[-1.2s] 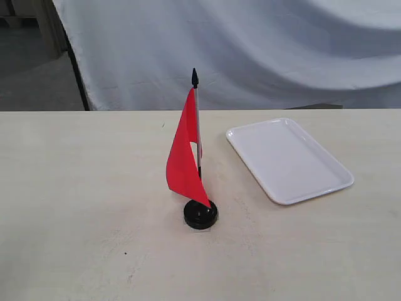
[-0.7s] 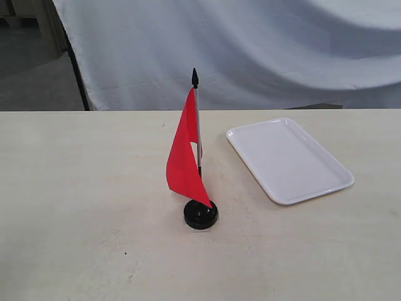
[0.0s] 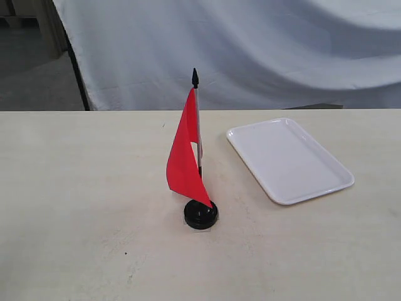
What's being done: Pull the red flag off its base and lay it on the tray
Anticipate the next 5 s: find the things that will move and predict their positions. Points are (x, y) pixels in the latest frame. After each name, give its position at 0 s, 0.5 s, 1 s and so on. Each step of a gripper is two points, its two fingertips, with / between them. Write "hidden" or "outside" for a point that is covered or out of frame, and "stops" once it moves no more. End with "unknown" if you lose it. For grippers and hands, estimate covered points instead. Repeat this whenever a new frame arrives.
red flag on pole: (189, 145) (189, 145) (189, 145) (189, 145) (189, 145) (189, 145) (187, 140) (194, 117) (249, 108) (290, 136) (299, 152)
robot's right gripper: outside outside (333, 99)/(333, 99) (267, 144)/(267, 143) (228, 166)/(253, 144) (182, 167)/(213, 143) (184, 163)/(189, 158) (192, 134)/(193, 133) (256, 108)/(257, 107) (299, 140)/(300, 140) (276, 156)/(309, 139)

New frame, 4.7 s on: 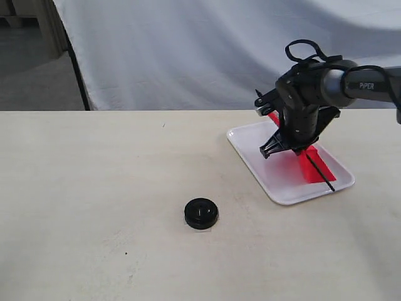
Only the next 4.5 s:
red flag on pole: (301, 148) (298, 154) (296, 158) stops
robot's right gripper: (298, 151)/(301, 149) (293, 138)/(298, 136) outside outside outside outside outside outside stops

